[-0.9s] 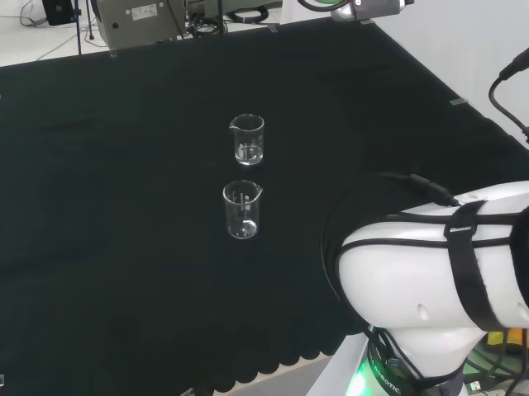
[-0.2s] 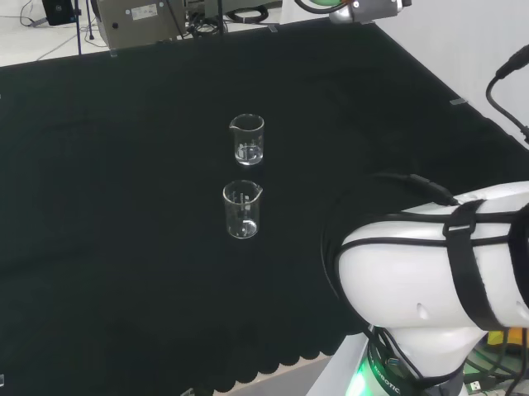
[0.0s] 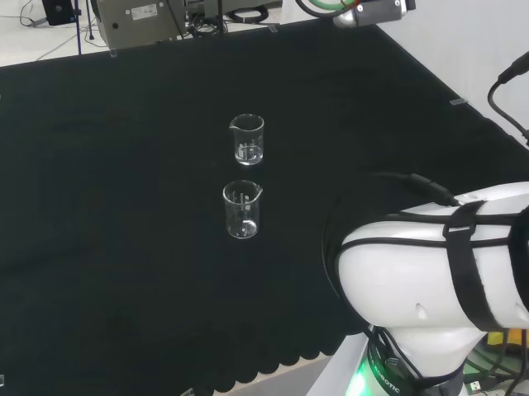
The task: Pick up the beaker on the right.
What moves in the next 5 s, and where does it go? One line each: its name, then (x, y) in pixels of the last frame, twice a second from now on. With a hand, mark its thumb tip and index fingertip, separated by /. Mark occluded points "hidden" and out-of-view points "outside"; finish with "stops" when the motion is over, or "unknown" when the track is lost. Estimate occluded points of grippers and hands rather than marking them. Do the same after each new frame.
white and black robot hand: outside outside (291, 21)/(296, 2) (284, 52)/(290, 27) (281, 75)/(286, 43) (288, 71)/(292, 32) (281, 99)/(280, 67) (269, 127)/(264, 97) (264, 135)/(257, 102) (256, 139)/(250, 105) (248, 143)/(243, 110)

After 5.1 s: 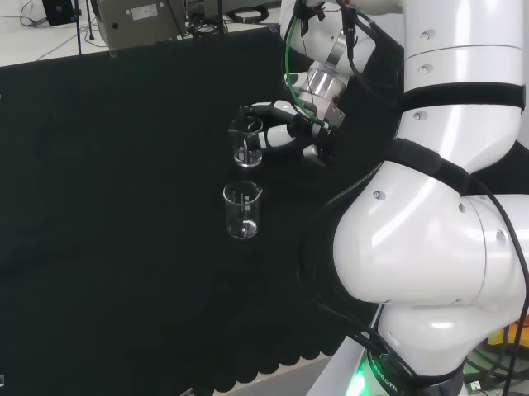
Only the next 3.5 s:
robot's hand: (245, 127) (248, 129) (246, 130) (242, 132) (238, 135) (239, 136) (237, 137) (239, 128)

